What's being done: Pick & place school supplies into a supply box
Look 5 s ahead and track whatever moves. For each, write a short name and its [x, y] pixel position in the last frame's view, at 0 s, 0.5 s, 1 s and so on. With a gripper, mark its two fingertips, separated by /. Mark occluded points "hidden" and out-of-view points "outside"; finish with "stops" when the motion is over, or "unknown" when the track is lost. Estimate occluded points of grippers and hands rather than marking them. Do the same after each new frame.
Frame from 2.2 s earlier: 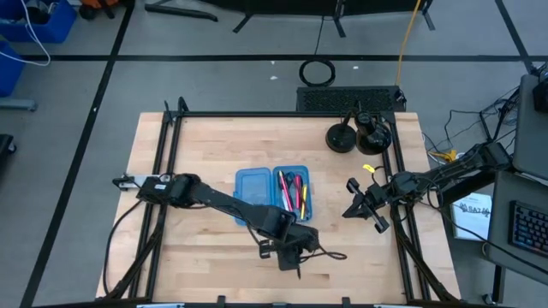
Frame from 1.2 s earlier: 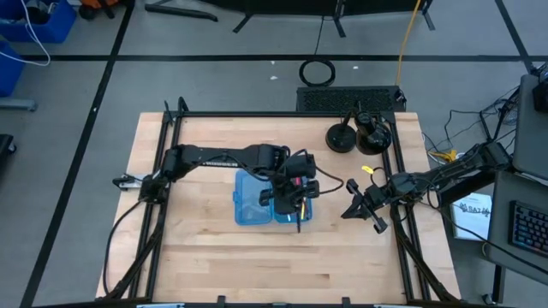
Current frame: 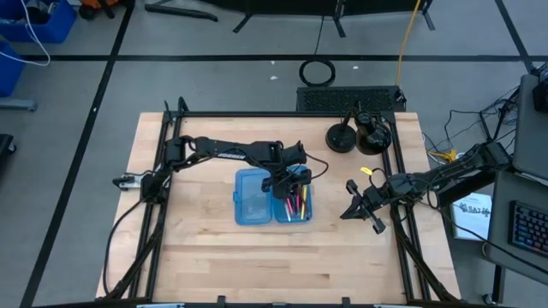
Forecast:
robot's left gripper: [297, 193]/[296, 194] [295, 194]/[293, 195] [295, 191]/[293, 191] [299, 195]/[297, 196] [296, 194]/[290, 196] [296, 187]/[289, 187] [231, 184]/[231, 185] [220, 189]/[220, 189] [216, 193]/[216, 193] [215, 191]/[215, 191] [212, 194]/[212, 194]
robot's right gripper: [341, 217]/[341, 217] [341, 217]/[341, 217] [341, 217]/[341, 217] [341, 217]/[341, 217] [341, 216]/[341, 216] [341, 216]/[341, 216] [335, 207]/[335, 207] [334, 197]/[334, 197] [336, 187]/[336, 187] [341, 184]/[341, 184] [349, 195]/[349, 195]

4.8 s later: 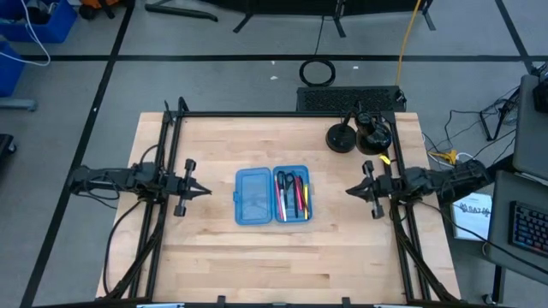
robot's left gripper: [211, 192]/[211, 192] [211, 196]/[211, 196] [212, 195]/[211, 197] [211, 195]/[211, 195] [214, 181]/[214, 184] stops
robot's right gripper: [347, 189]/[347, 189] [350, 195]/[350, 195] [350, 195]/[350, 195] [350, 195]/[350, 195] [348, 174]/[348, 174] stops

